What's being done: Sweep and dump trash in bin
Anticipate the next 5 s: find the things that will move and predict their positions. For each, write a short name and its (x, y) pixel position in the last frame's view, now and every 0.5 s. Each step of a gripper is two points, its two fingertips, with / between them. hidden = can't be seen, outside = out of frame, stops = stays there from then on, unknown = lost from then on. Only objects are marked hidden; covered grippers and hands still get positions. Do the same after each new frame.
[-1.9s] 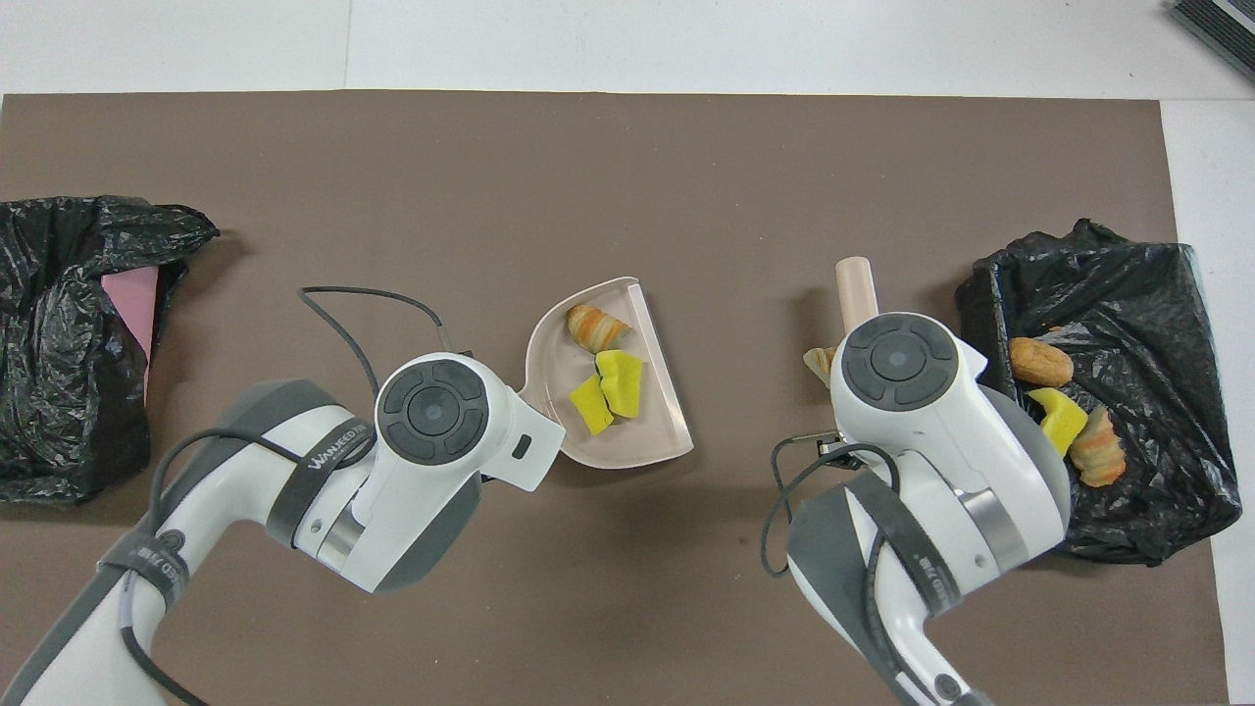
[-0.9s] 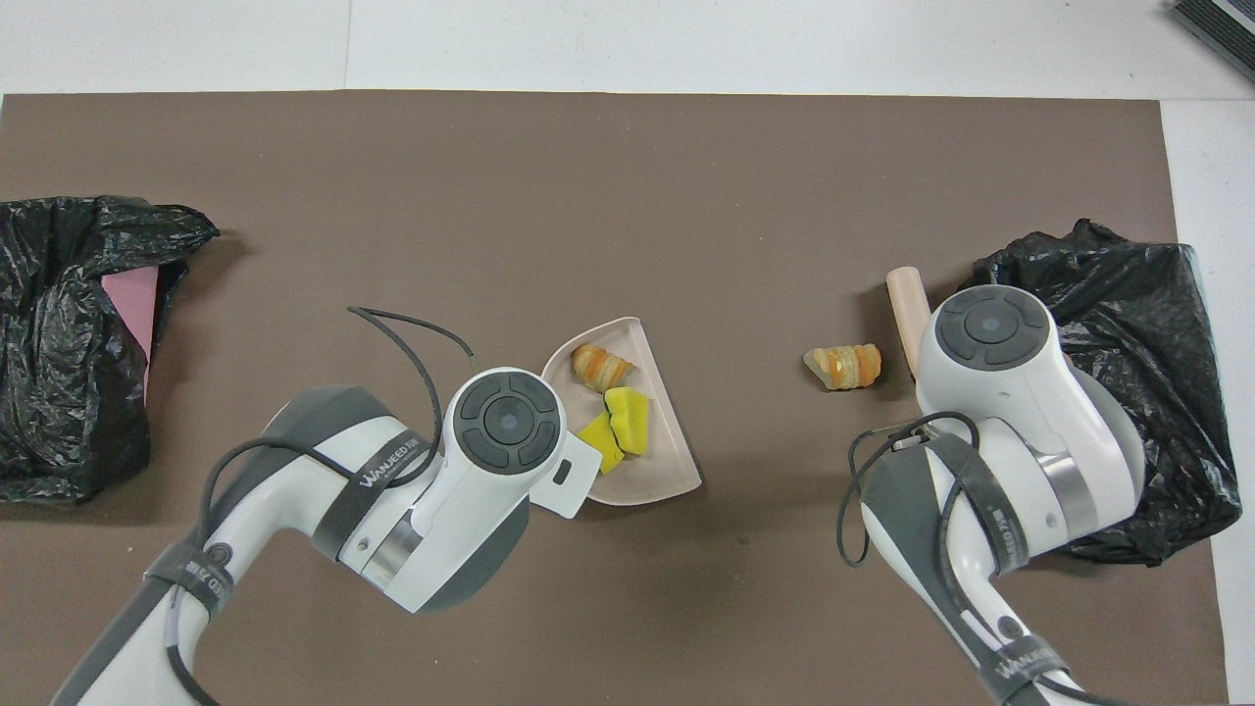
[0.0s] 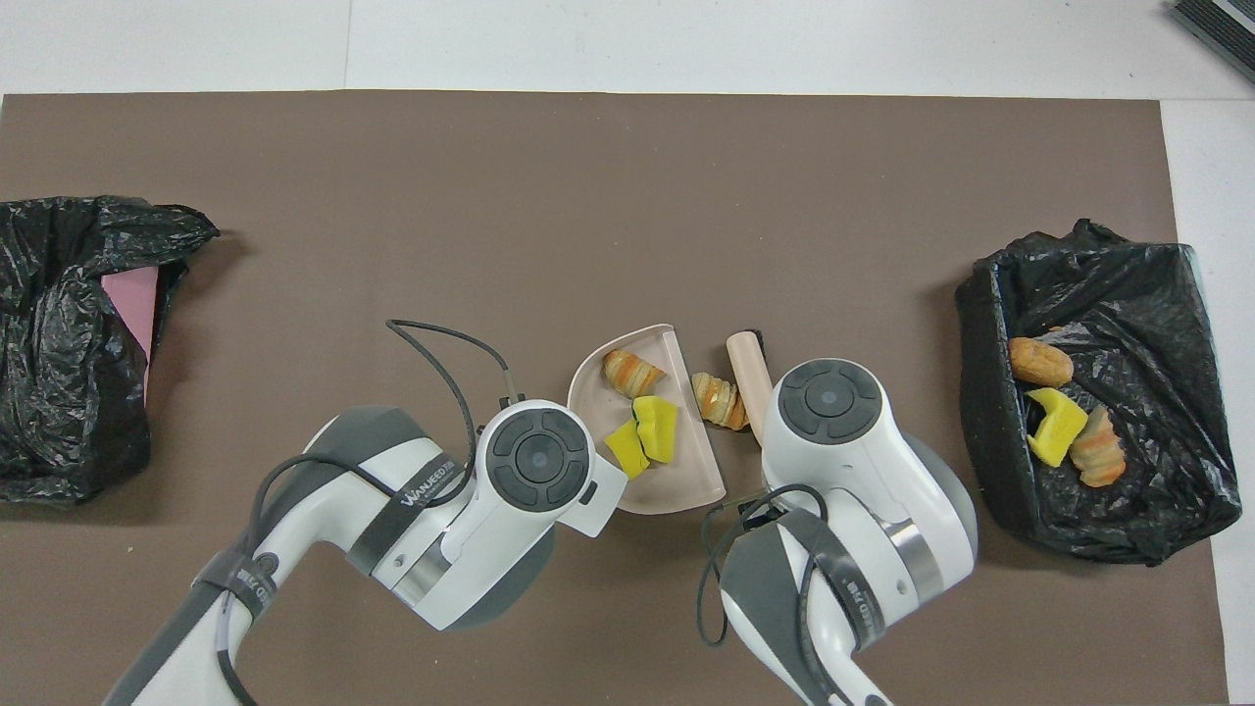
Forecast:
beige dustpan: (635, 424) (645, 418) (645, 418) (508, 322) (390, 302) (258, 290) (80, 342) (21, 357) (8, 332) hidden hidden
beige hand brush: (769, 433) (732, 453) (724, 459) (712, 431) (686, 479) (664, 531) (646, 587) (643, 605) (642, 607) stops
striped bread roll: (720, 400) (681, 408) (679, 410) (553, 314) (441, 295) (317, 284) (137, 338) (29, 350) hidden (10, 357) (13, 357)
small striped croissant: (633, 373) (641, 369) (641, 371) (515, 275) (408, 252) (287, 239) (113, 285) (19, 300) hidden (2, 308) hidden
long yellow sponge piece: (657, 428) (628, 414) (626, 416) (490, 320) (373, 300) (244, 288) (65, 334) hidden hidden hidden hidden
short yellow sponge piece: (627, 449) (639, 447) (637, 449) (500, 357) (384, 341) (256, 333) (68, 381) hidden hidden hidden hidden
robot's left gripper: (530, 468)/(525, 444) (540, 458)/(535, 434) (476, 410)/(472, 386) (387, 353)/(383, 328) (274, 329)/(272, 301) (114, 328)/(113, 298) outside outside outside outside outside
robot's right gripper: (803, 523)/(782, 529) (772, 547)/(752, 554) (764, 542)/(744, 548) (748, 525)/(726, 529) (699, 580)/(676, 582) (683, 640)/(659, 641) outside outside outside outside (659, 663)/(606, 661)

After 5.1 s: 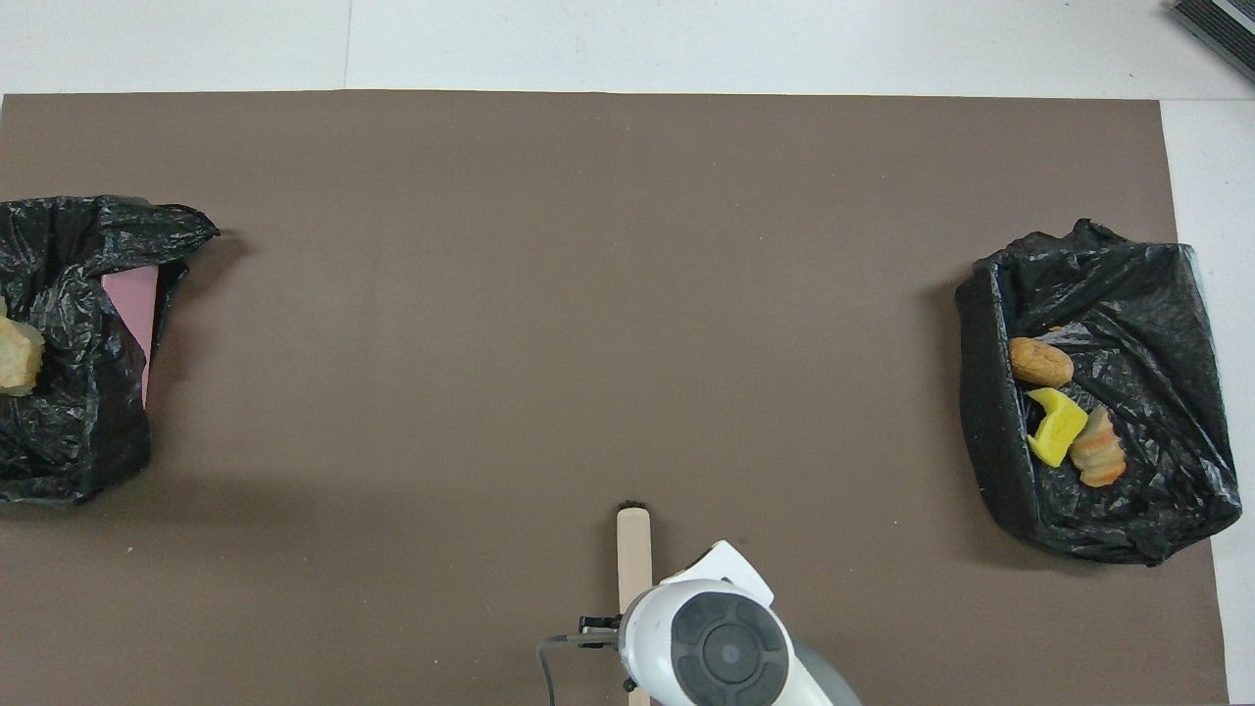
beige dustpan: hidden (141, 324) (228, 312) (363, 300) (438, 296) (556, 313) (601, 325) (613, 324) stops
robot's left gripper: outside outside (119, 430)/(89, 411) (335, 416)/(303, 407) (484, 407)/(454, 403) (572, 398)/(545, 395) (601, 409)/(575, 407) (625, 395)/(582, 393) (546, 307)/(466, 318) (384, 237)/(301, 258) (268, 253)/(181, 263)
robot's right gripper: (670, 629)/(614, 625) (774, 501)/(702, 489) (928, 401)/(838, 383) (1070, 371)/(960, 350) (1109, 366)/(994, 353) (1126, 362)/(1011, 348) stops

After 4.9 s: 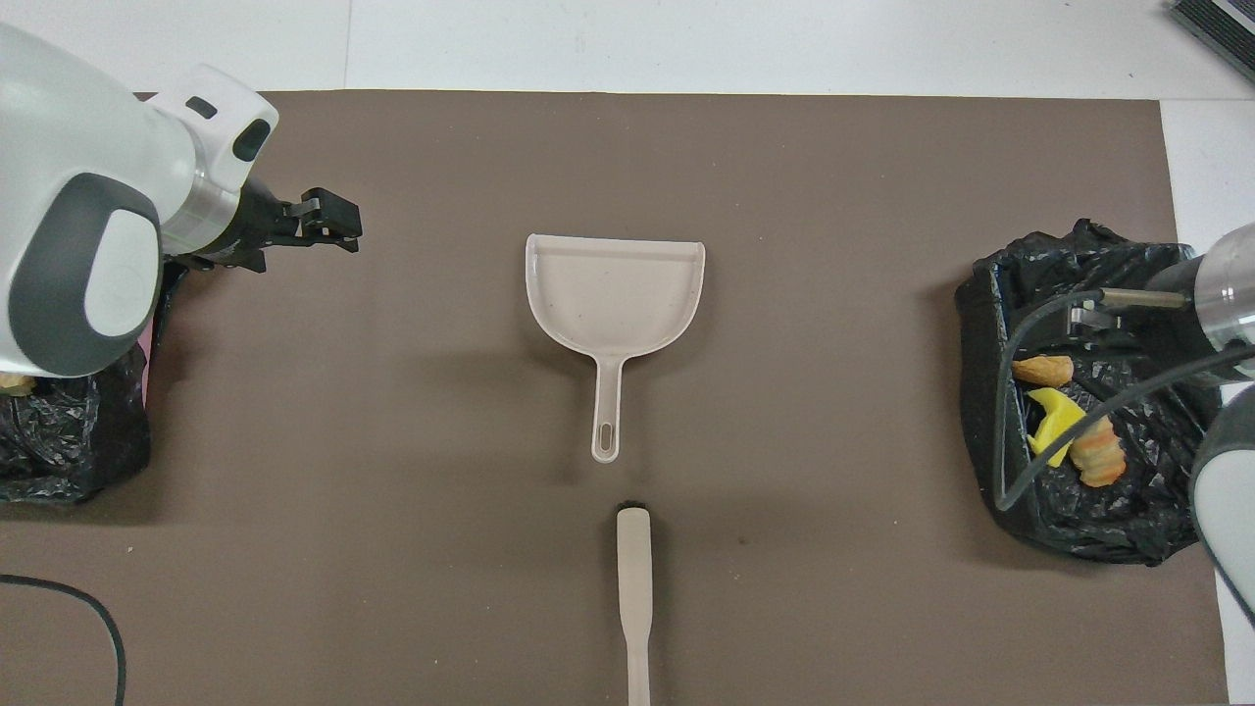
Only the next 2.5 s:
robot's left gripper: (304, 249)/(217, 263) (186, 252)/(93, 248) (131, 266)/(27, 257) (52, 281)/outside (85, 314)/outside (80, 338)/outside

